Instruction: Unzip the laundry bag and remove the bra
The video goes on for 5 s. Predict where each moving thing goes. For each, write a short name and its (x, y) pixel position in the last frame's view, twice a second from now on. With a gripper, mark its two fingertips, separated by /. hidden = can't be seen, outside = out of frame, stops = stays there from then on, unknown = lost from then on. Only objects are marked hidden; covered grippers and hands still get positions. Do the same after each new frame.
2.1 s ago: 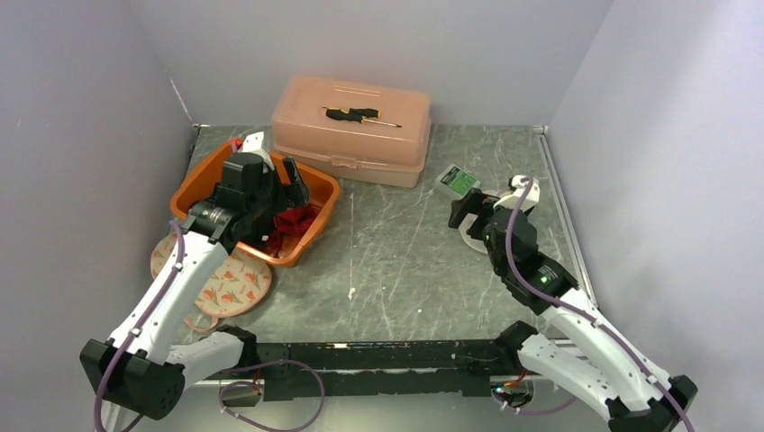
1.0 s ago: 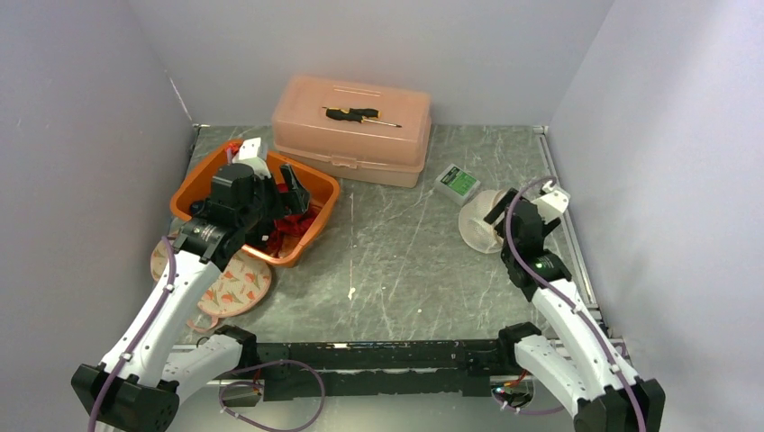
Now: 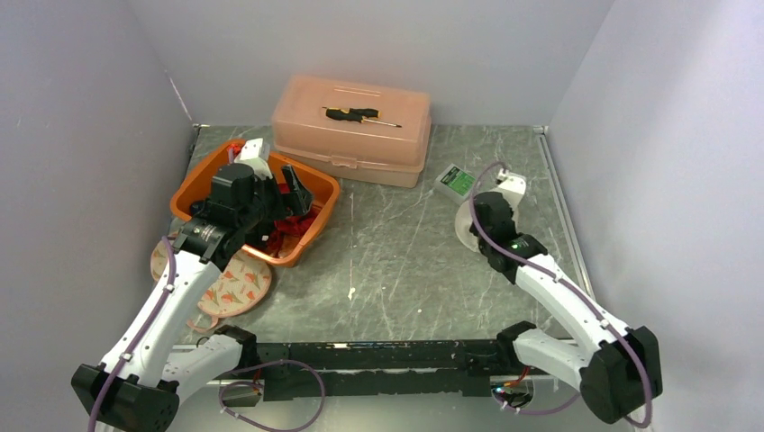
white round mesh laundry bag: (482, 222) (429, 225) (403, 235) (423, 233) (434, 245) (429, 253) (429, 253) (429, 253) (427, 254) (416, 254) (397, 246)
robot's left gripper: (282, 199)/(312, 195) (283, 200)/(313, 196) (295, 203)/(324, 201) (288, 202)/(318, 200) (289, 202)/(319, 201) (300, 204)/(329, 203) (377, 223)/(407, 224) (401, 233)/(429, 225) (415, 237)/(424, 235) (388, 241)/(388, 241) (371, 224)/(371, 224)
robot's right gripper: (484, 216)/(485, 216) (432, 218)/(433, 218) (411, 240)/(412, 239) (438, 224)/(439, 223) (425, 247)/(434, 240) (407, 241)/(444, 224) (447, 224)/(478, 232) (455, 226)/(481, 240) (453, 230)/(478, 239) (435, 226)/(453, 231) (429, 244)/(438, 246)

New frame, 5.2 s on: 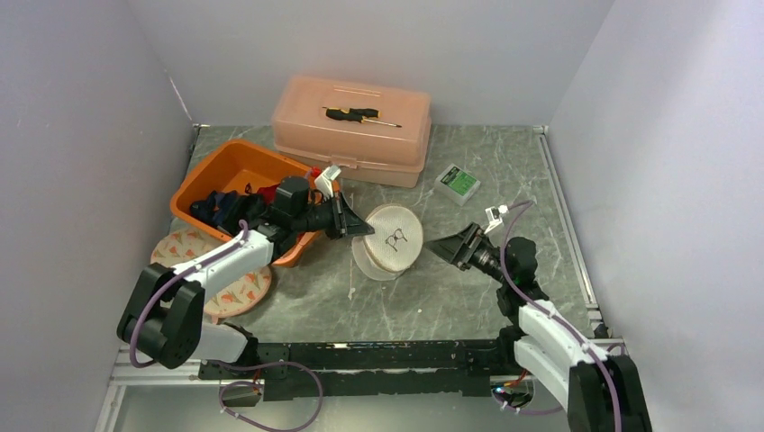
white round mesh laundry bag: (388, 242) (394, 242) (401, 241) (407, 241) (412, 243) (417, 245) (416, 244) (406, 242) (396, 240) stops
robot's left gripper: (373, 231)/(373, 231) (374, 232)/(374, 232) (376, 234)/(376, 234) (360, 235)/(376, 228) (374, 268)/(392, 255) (394, 261)/(406, 251) (401, 262)/(409, 256) (403, 252)/(403, 252) (385, 236)/(385, 236) stops
robot's right gripper: (425, 242)/(432, 247) (421, 245)/(428, 249) (417, 242)/(418, 244) (424, 239)/(424, 240) (434, 242)/(435, 243) (433, 249)/(433, 250) (434, 249)/(434, 249) (430, 246)/(445, 252) (413, 270)/(432, 264) (403, 259)/(415, 256) (395, 259)/(410, 256)

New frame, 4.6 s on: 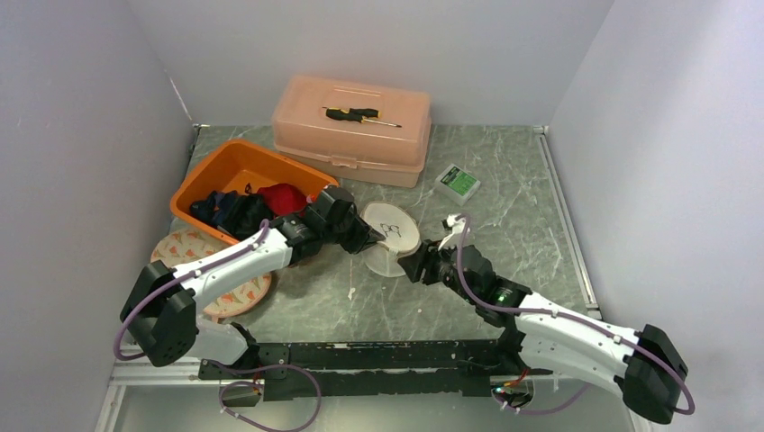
white round mesh laundry bag: (392, 239) (392, 239) (392, 239) (392, 239) (396, 236) (411, 230) (419, 242) stops
robot's left gripper: (382, 238)/(382, 237) (383, 236)/(383, 236) (383, 235)/(383, 235) (384, 235)/(384, 235) (390, 235)/(390, 235) (396, 225)/(396, 225) (386, 230)/(407, 219) (395, 243)/(417, 230) (401, 252)/(418, 243) (411, 245)/(411, 245) (402, 236)/(402, 236)
robot's right gripper: (399, 259)/(414, 256) (392, 259)/(406, 255) (396, 255)/(401, 254) (401, 255)/(402, 255) (420, 249)/(421, 249) (426, 252)/(427, 252) (420, 268)/(421, 268) (420, 268)/(421, 268) (419, 266)/(420, 265) (419, 266)/(420, 266) (431, 266)/(432, 266)

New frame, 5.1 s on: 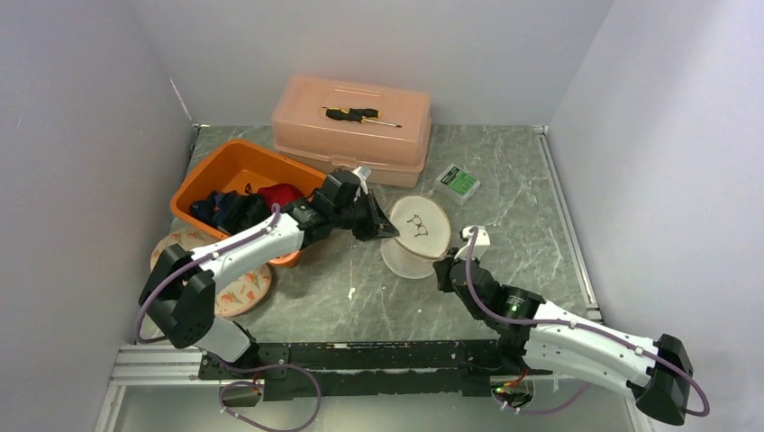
robot's left gripper: (396, 233)/(396, 233) (391, 221)/(391, 221) (394, 221)/(400, 220) (361, 230)/(382, 215) (387, 255)/(408, 239) (402, 251)/(406, 248) (400, 245)/(400, 245) (393, 228)/(393, 228) (402, 236)/(402, 236) (377, 236)/(398, 233) (398, 270)/(421, 255)
robot's right gripper: (437, 262)/(438, 262) (430, 255)/(431, 254) (417, 263)/(418, 263) (417, 265)/(418, 264) (416, 266)/(417, 266) (416, 266)/(417, 266) (427, 267)/(428, 267) (440, 250)/(441, 249) (422, 270)/(423, 269) stops

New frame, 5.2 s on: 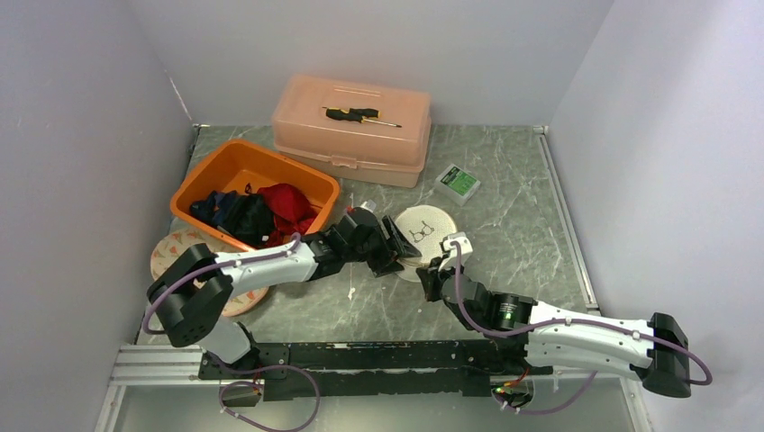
white round mesh laundry bag: (423, 243) (417, 243) (408, 237) (412, 237) (409, 252) (408, 253) (408, 253) (409, 249) (407, 238) (409, 237) (406, 248)
robot's left gripper: (403, 266)/(419, 254) (409, 251)/(409, 251) (396, 242)/(396, 241) (396, 221)/(398, 221) (368, 243)/(390, 238) (380, 277)/(400, 258) (397, 269)/(413, 252) (399, 250)/(400, 250) (390, 227)/(390, 227) (388, 235)/(389, 235) (368, 237)/(388, 230)
robot's right gripper: (419, 268)/(420, 268) (422, 269)/(423, 269) (440, 255)/(441, 255) (421, 260)/(422, 259) (416, 271)/(417, 271) (414, 270)/(415, 270) (414, 270)/(415, 270) (420, 269)/(421, 269) (432, 257)/(433, 256) (418, 261)/(419, 261) (415, 265)/(416, 265)

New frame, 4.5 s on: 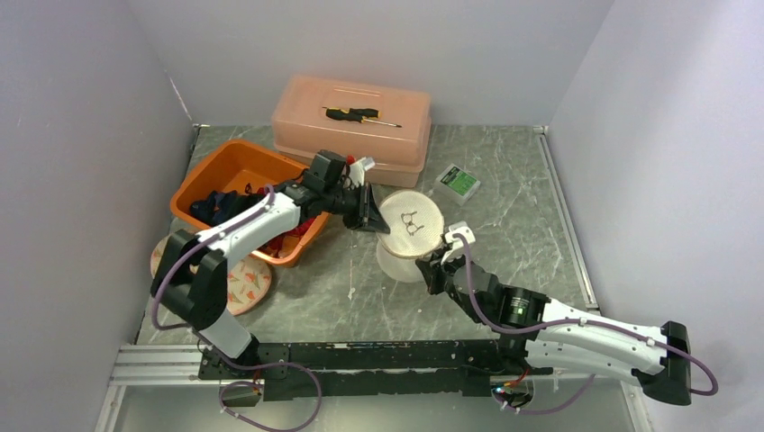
white round mesh laundry bag: (409, 236) (406, 248) (407, 249) (407, 249) (409, 246) (405, 239) (407, 245) (403, 249) (403, 251) (406, 252) (410, 253)
robot's left gripper: (388, 231)/(389, 231) (369, 236)/(390, 231) (377, 274)/(399, 258) (393, 262)/(403, 252) (393, 242)/(393, 242) (387, 229)/(387, 228) (385, 236)/(385, 236) (379, 244)/(382, 242) (362, 241)/(377, 236) (361, 246)/(374, 242) (362, 241)/(380, 238)
robot's right gripper: (419, 259)/(420, 259) (416, 265)/(417, 265) (412, 265)/(412, 264) (411, 265)/(412, 264) (423, 259)/(424, 259) (436, 253)/(437, 253) (436, 256)/(437, 256) (422, 257)/(447, 252) (414, 249)/(437, 245) (407, 262)/(420, 257) (402, 277)/(417, 270)

